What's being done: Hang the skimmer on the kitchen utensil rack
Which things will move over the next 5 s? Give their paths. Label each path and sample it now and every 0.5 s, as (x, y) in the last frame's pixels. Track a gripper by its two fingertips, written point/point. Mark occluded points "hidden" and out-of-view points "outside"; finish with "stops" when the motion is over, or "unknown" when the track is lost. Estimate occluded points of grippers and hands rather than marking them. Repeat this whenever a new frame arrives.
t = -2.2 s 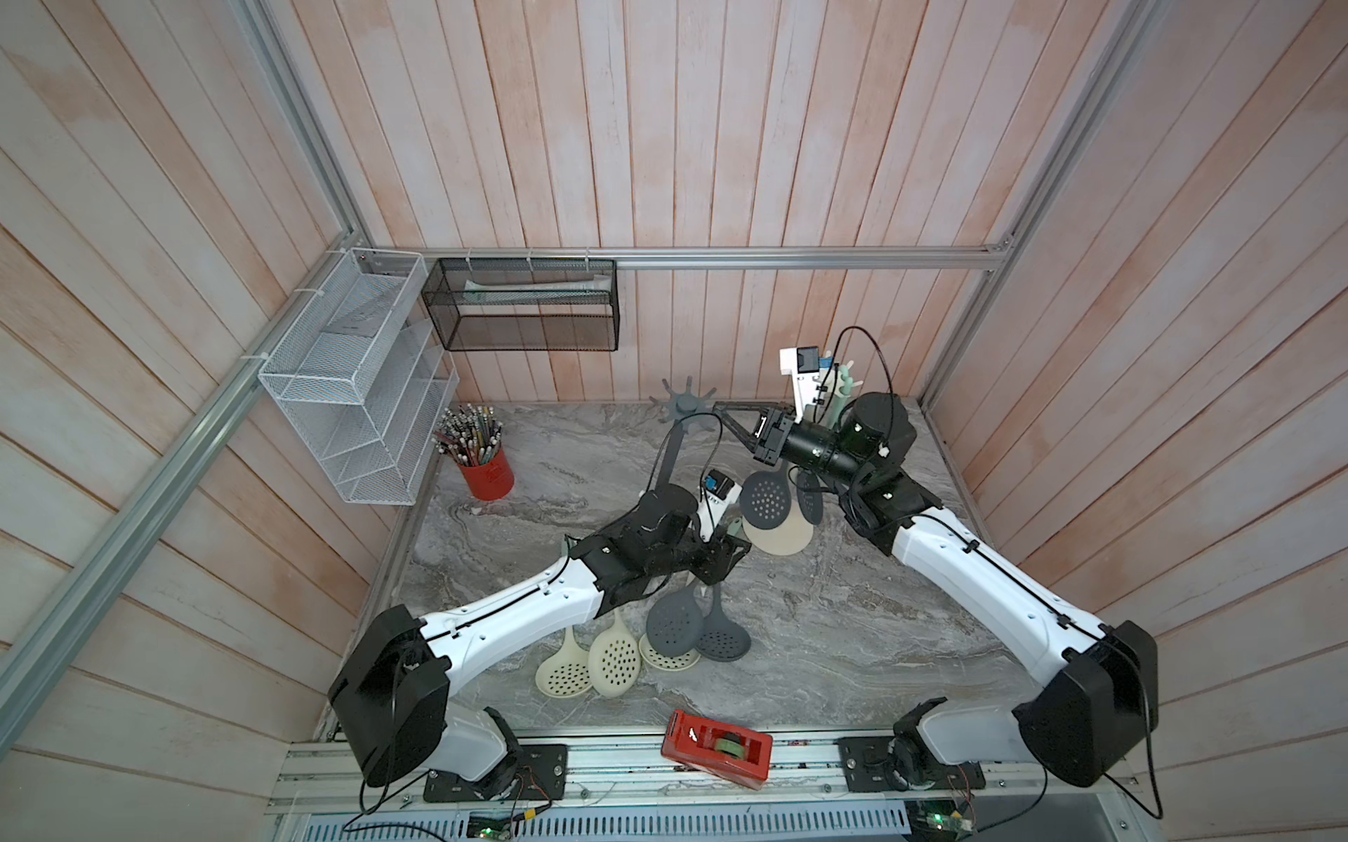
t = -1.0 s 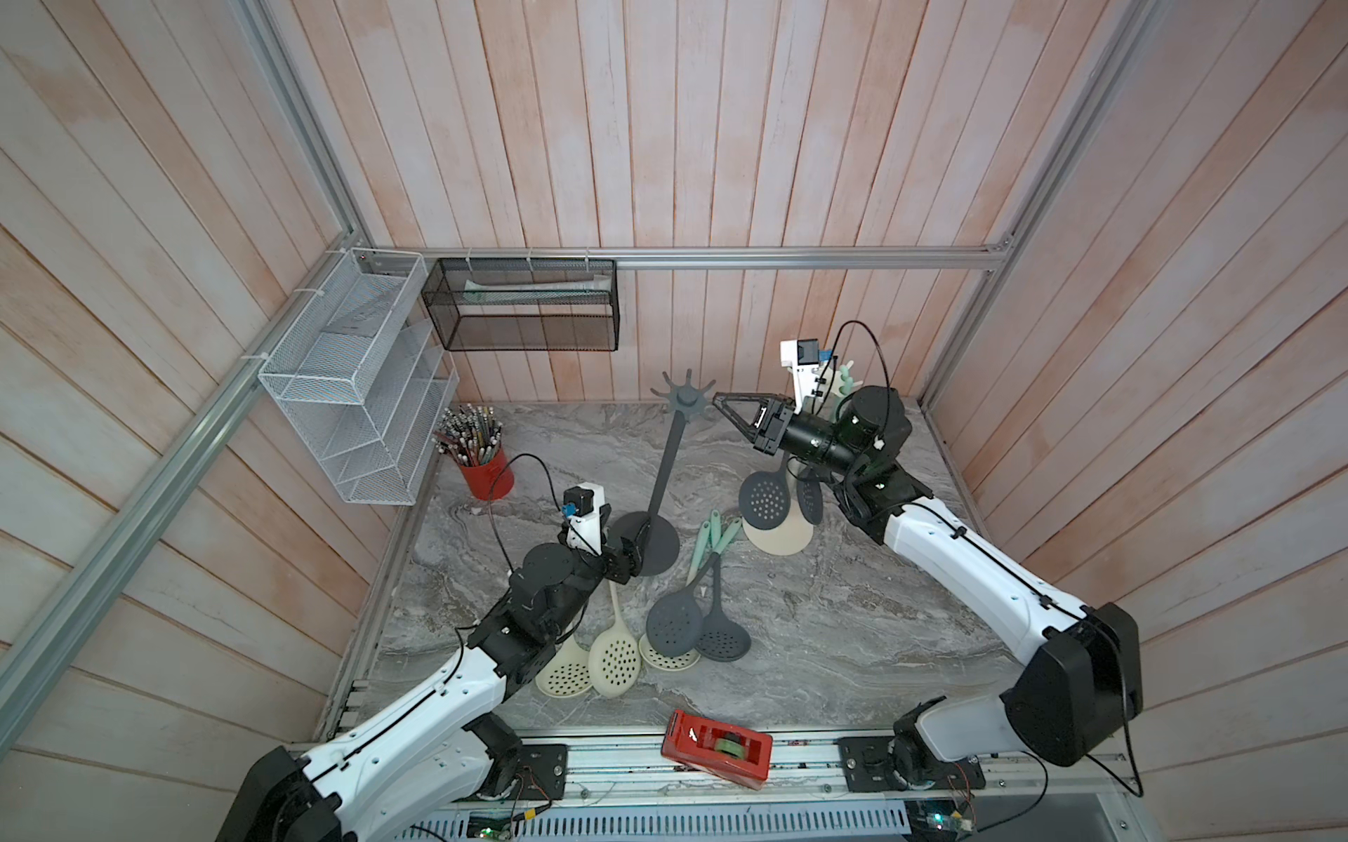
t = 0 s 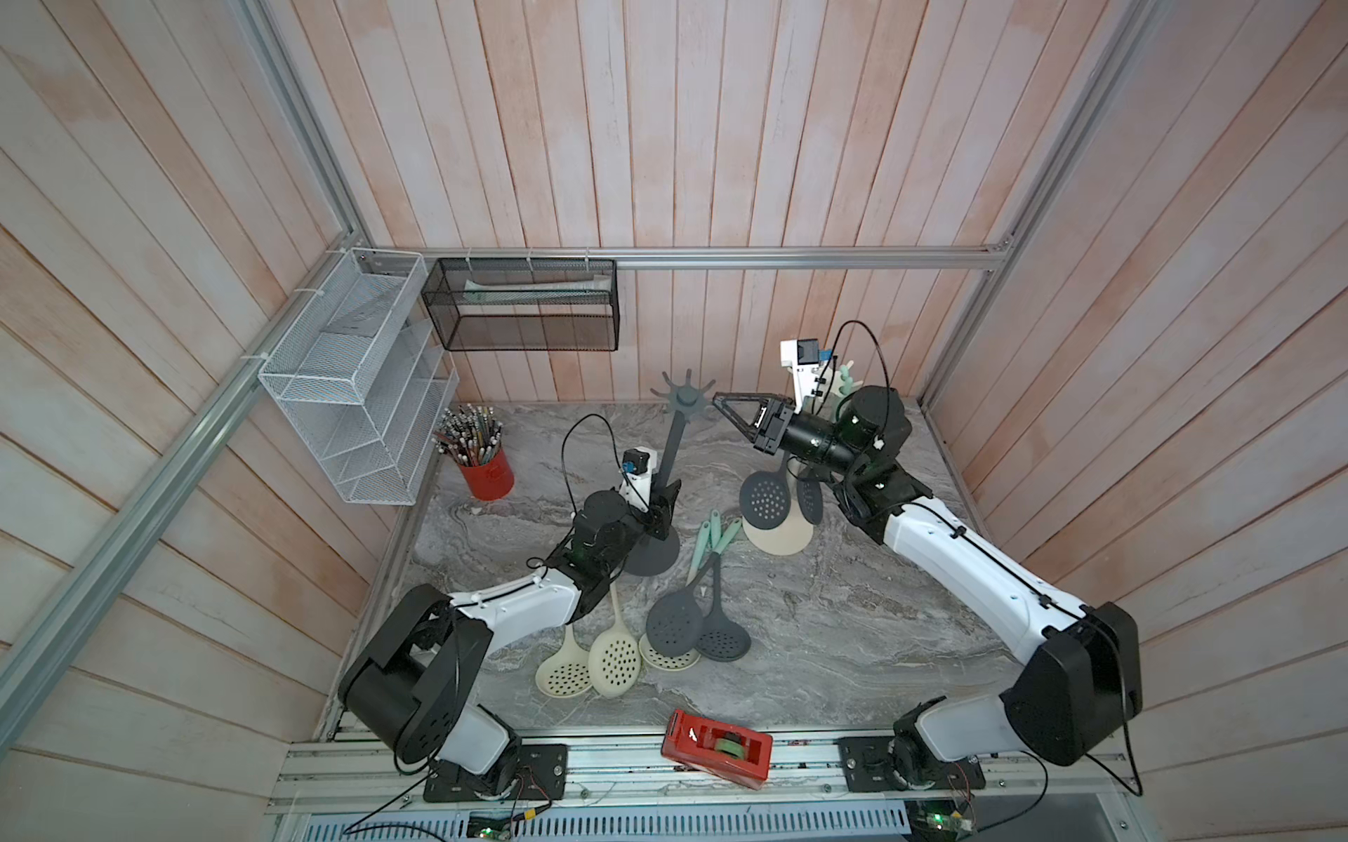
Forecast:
dark gray utensil rack: (663, 484) (672, 484) (660, 470) (651, 455) (642, 442) stops
robot's left gripper: (661, 476)/(679, 483) (678, 483)/(685, 487) (667, 468)/(674, 471) (652, 452)/(659, 454) (645, 440)/(652, 442) (633, 406)/(662, 413) (620, 444)/(651, 448) (606, 528)/(635, 525) (609, 578)/(633, 573) (617, 599)/(631, 595) (619, 593)/(621, 592)
robot's right gripper: (714, 400)/(714, 399) (710, 396)/(711, 395) (712, 396)/(718, 394) (721, 399)/(727, 395) (735, 399)/(742, 393) (750, 400)/(758, 395) (781, 400)/(789, 397) (794, 404)/(801, 399) stops

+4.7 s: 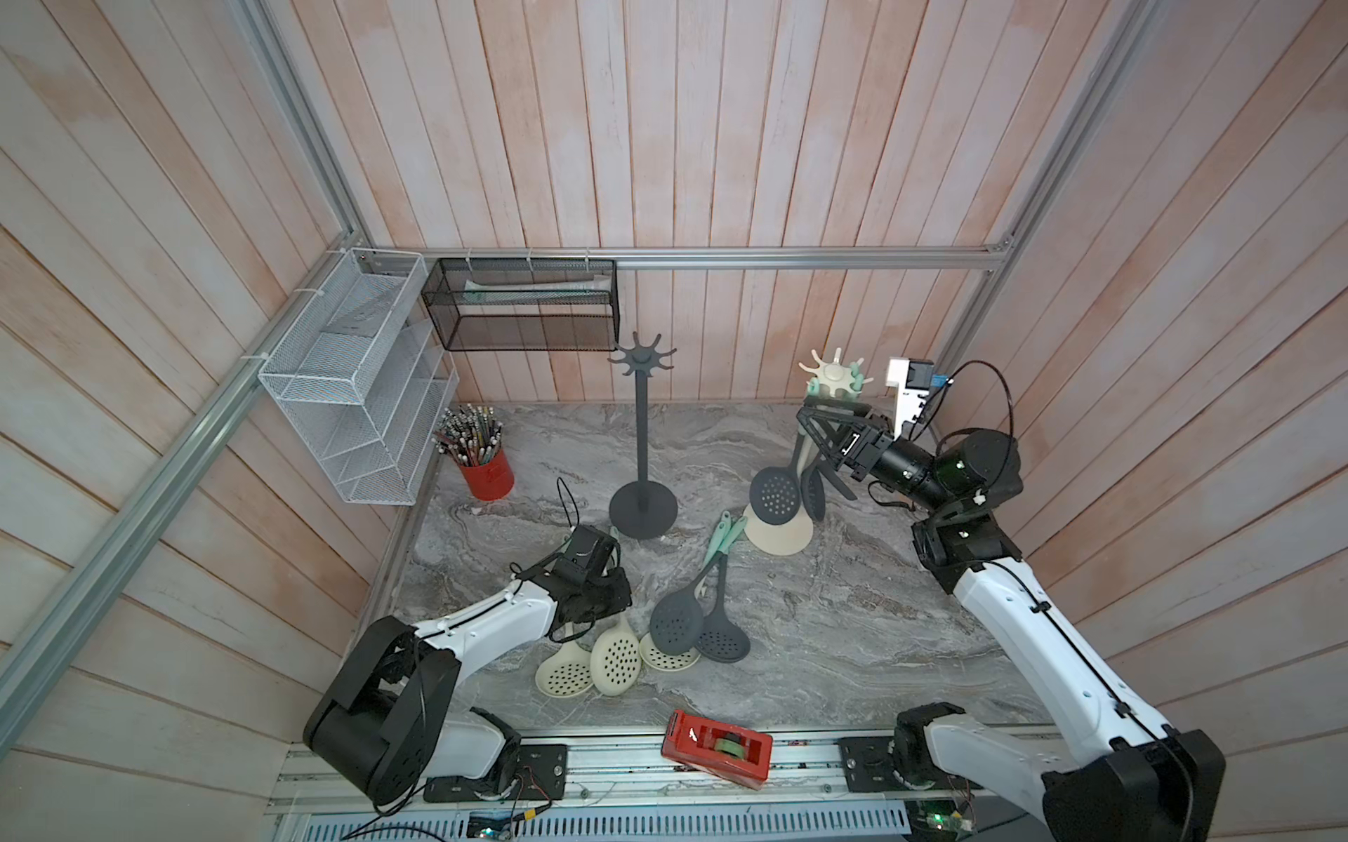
cream skimmer with mint handle: (615, 627) (606, 605) (594, 566) (604, 531) (660, 526) (696, 533) (691, 521) (675, 502) (623, 478) (585, 461) (585, 460)
robot's left gripper: (621, 598)/(628, 596) (617, 585)/(619, 584) (599, 540)/(601, 539) (606, 512)/(607, 513) (674, 524)/(674, 526) (708, 540)/(708, 542) (702, 525)/(702, 527) (698, 499)/(699, 500) (632, 460)/(634, 461) (596, 447)/(598, 447) (590, 448)/(592, 448)
robot's right gripper: (800, 412)/(806, 401) (800, 412)/(806, 401) (799, 413)/(805, 403) (797, 429)/(805, 414) (750, 476)/(750, 443) (732, 492)/(729, 454) (742, 488)/(742, 448) (730, 480)/(729, 443) (733, 456)/(743, 429) (748, 439)/(762, 416) (786, 429)/(801, 407)

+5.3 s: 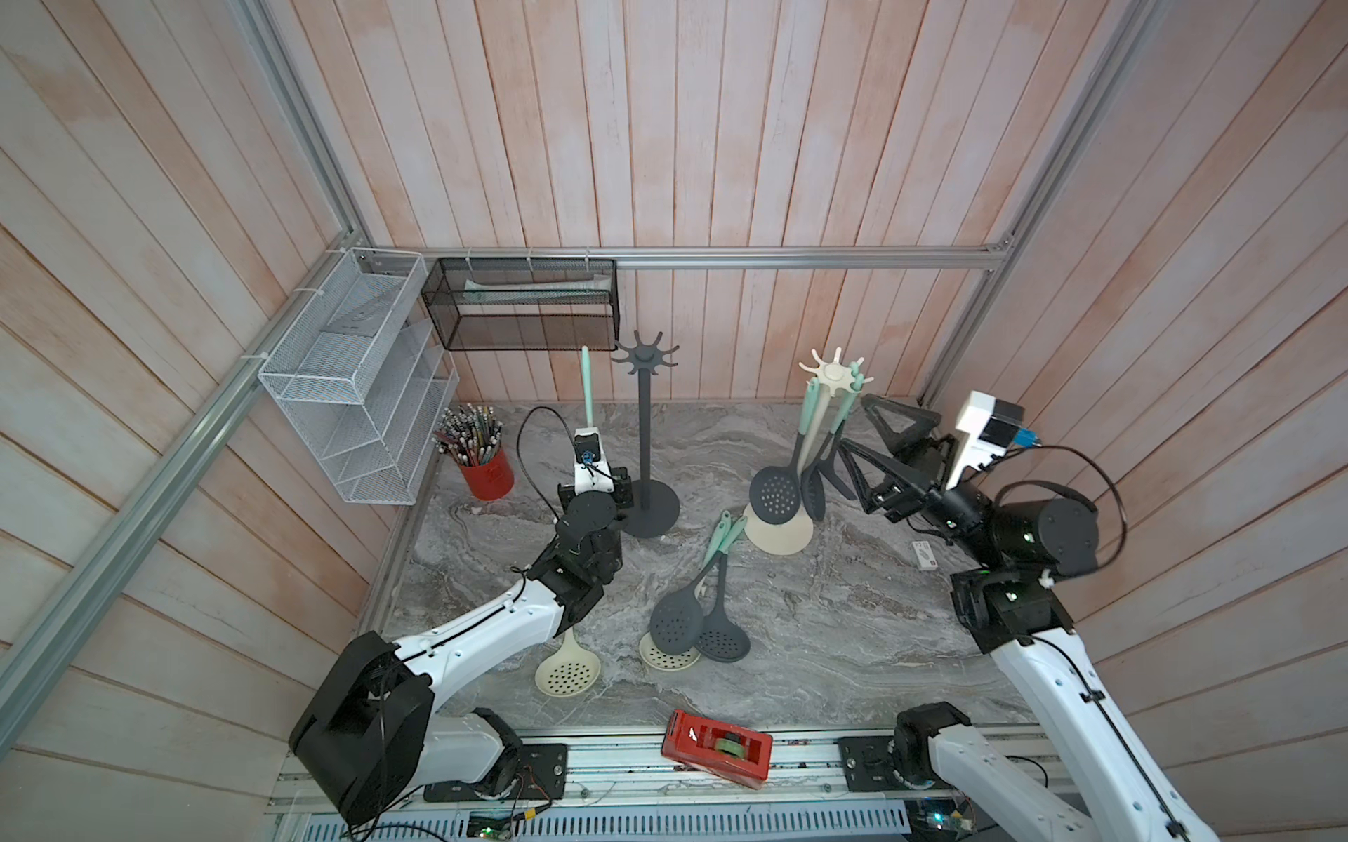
robot's right gripper: (841, 440)/(864, 399) (922, 400)/(960, 409) (937, 428)/(967, 448) (936, 434)/(963, 455) stops

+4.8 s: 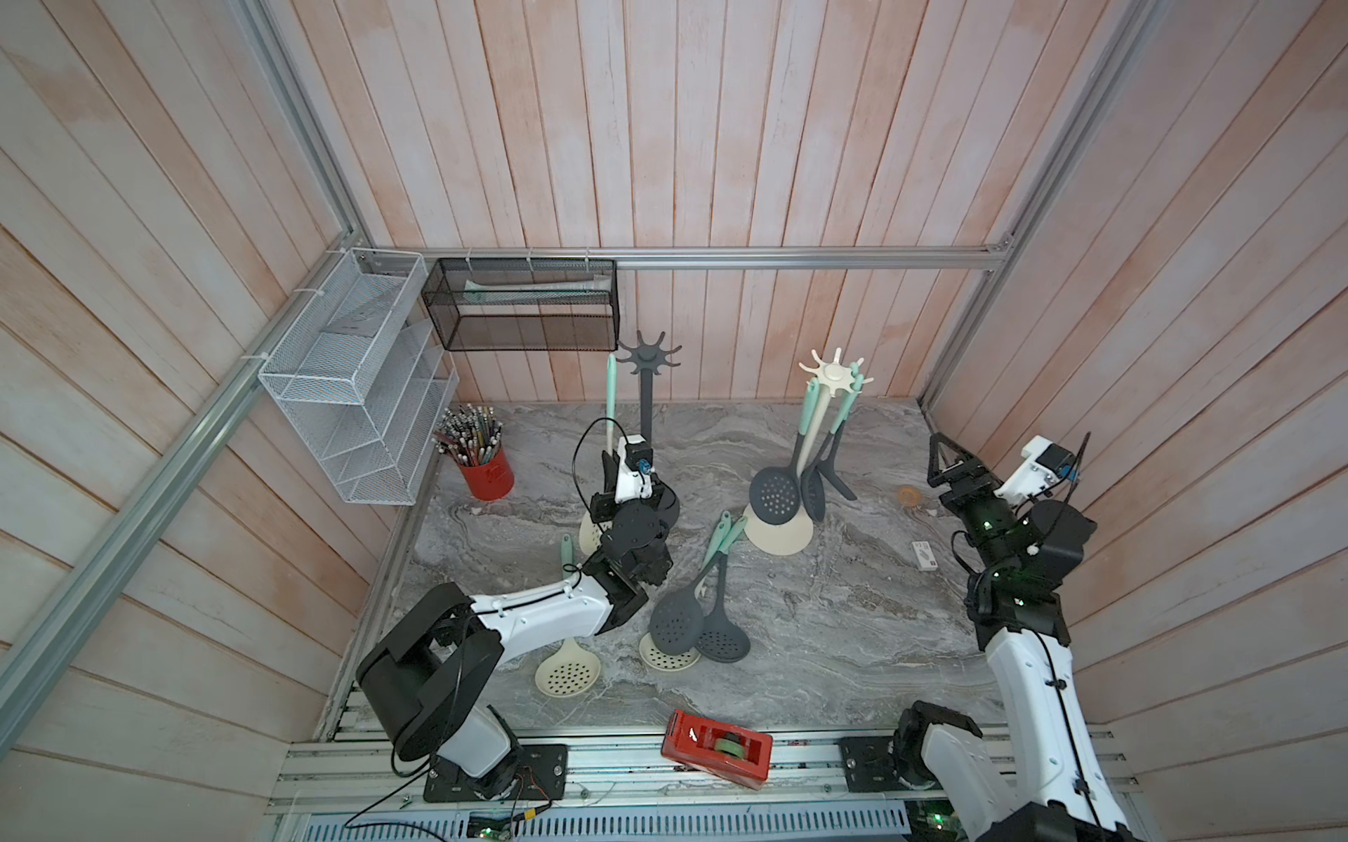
cream skimmer with mint handle: (607, 467) (607, 467) (607, 466) (611, 453) (625, 434) stops
cream skimmer with mint handle: (567, 636) (567, 636) (567, 636) (567, 636) (567, 636) (567, 636) (567, 636) (567, 636) (577, 630) (578, 603) (577, 573)
robot's left gripper: (609, 453)/(611, 453) (607, 453)/(609, 452) (609, 455)/(611, 455) (605, 458)/(626, 456) (584, 467)/(627, 463) (551, 540)/(590, 529) (558, 577)/(588, 566) (554, 599)/(578, 589) (565, 601)/(571, 598) (559, 601)/(563, 599) (563, 535)/(567, 533)
robot's right gripper: (936, 436)/(958, 457) (935, 437)/(957, 458) (936, 437)/(958, 458) (936, 436)/(958, 458) (933, 438)/(953, 460) (926, 440)/(945, 461) (924, 442)/(943, 462) (923, 441)/(941, 460) (923, 441)/(940, 461) (923, 441)/(939, 461) (906, 436)/(925, 447)

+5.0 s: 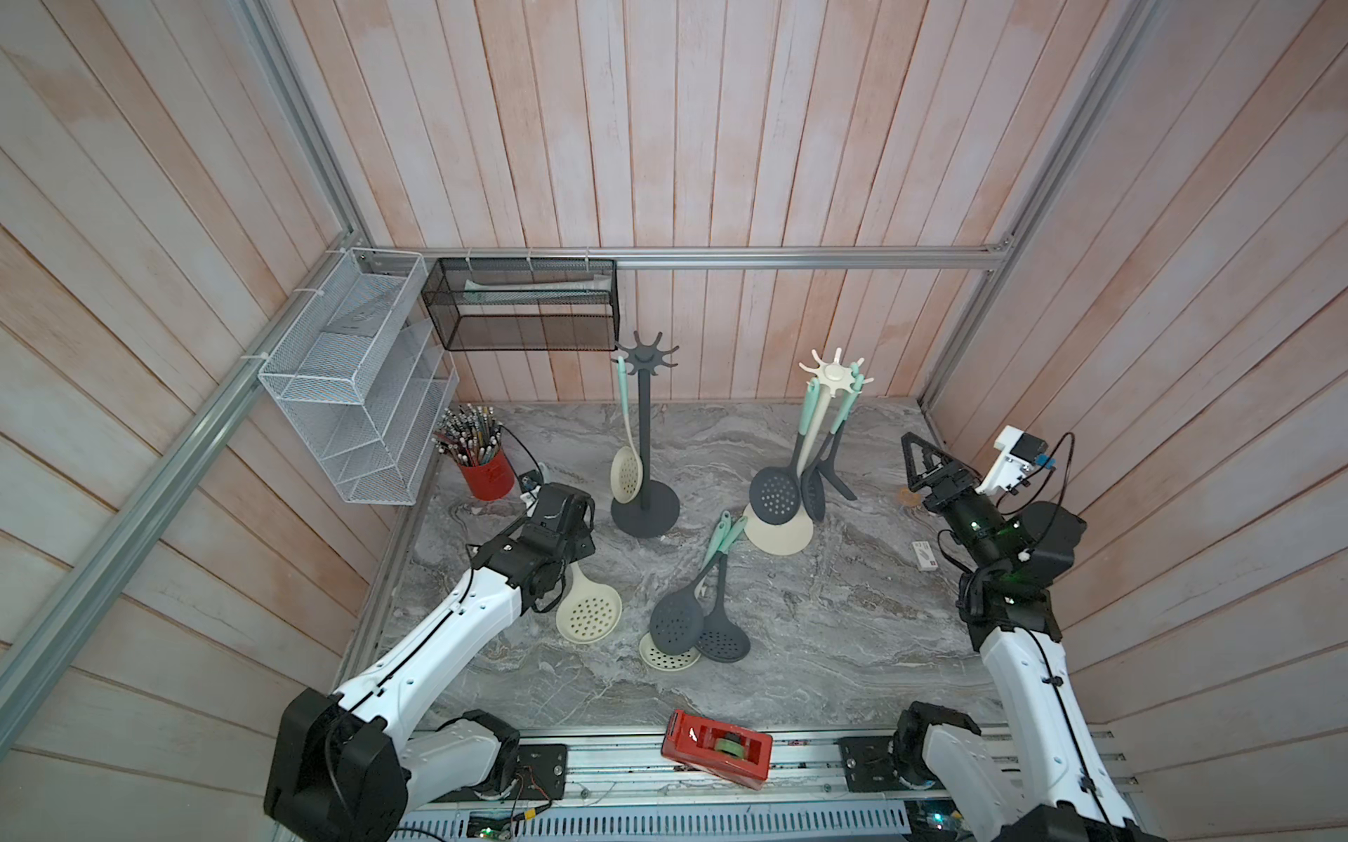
cream skimmer with mint handle: (577, 573) (589, 514) (616, 485) (631, 488) (641, 491) (647, 493) (649, 494) (657, 490) (666, 489) (665, 504) (665, 513)
robot's left gripper: (563, 535)/(567, 533) (557, 462)/(562, 461) (613, 441)/(618, 442) (632, 449)/(637, 450) (636, 447)/(641, 448) (646, 449)/(651, 449) (649, 449)/(654, 450) (649, 450)/(656, 450) (582, 435)/(635, 442) (515, 434)/(563, 427) (530, 439)/(573, 432)
robot's right gripper: (907, 436)/(925, 447) (861, 438)/(887, 420) (740, 449)/(755, 427) (684, 475)/(703, 450) (657, 490)/(676, 465) (649, 501)/(660, 475) (645, 498)/(652, 483) (644, 492)/(645, 490) (659, 487)/(660, 485) (663, 501)/(663, 498) (657, 519)/(657, 517)

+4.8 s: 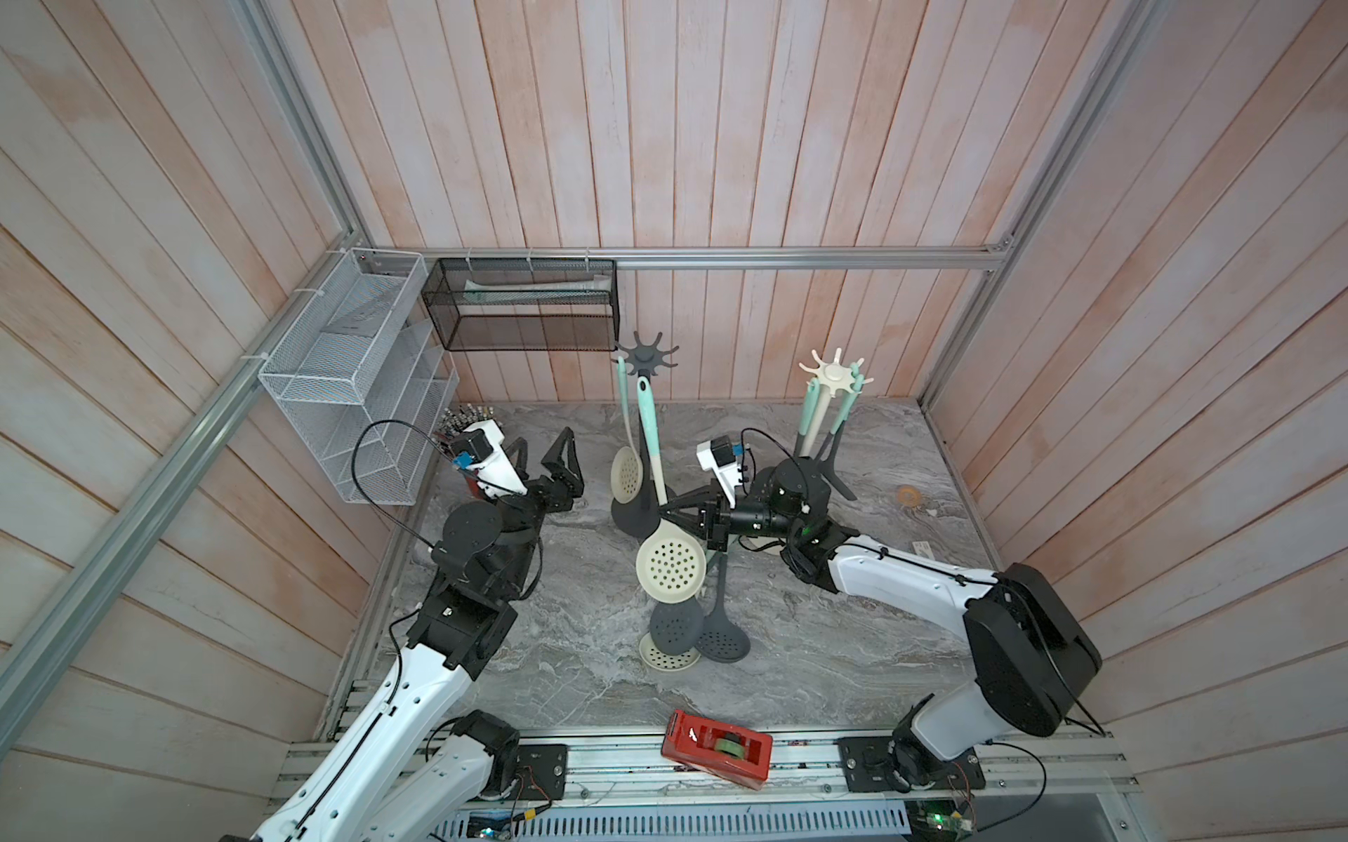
cream skimmer with mint handle: (661, 512) (670, 515) (675, 508) (672, 505) (671, 503) (669, 502) (668, 501) (666, 496) (661, 467) (657, 451) (656, 452)
robot's left gripper: (526, 439)/(570, 432) (534, 441)/(577, 434) (537, 443)/(579, 437) (538, 443)/(580, 437) (538, 442)/(579, 436) (539, 442)/(580, 436) (538, 442)/(579, 436) (537, 444)/(577, 438) (536, 447)/(577, 441) (535, 448)/(575, 442) (554, 462)/(591, 455)
robot's right gripper: (657, 511)/(658, 509) (661, 518)/(661, 516) (668, 512)/(668, 510) (666, 505)/(666, 503) (664, 502)/(663, 500) (663, 502)/(662, 501) (662, 502)/(661, 500) (663, 504)/(659, 495) (672, 487)/(673, 469) (673, 448)/(681, 432) (683, 446)/(692, 430)

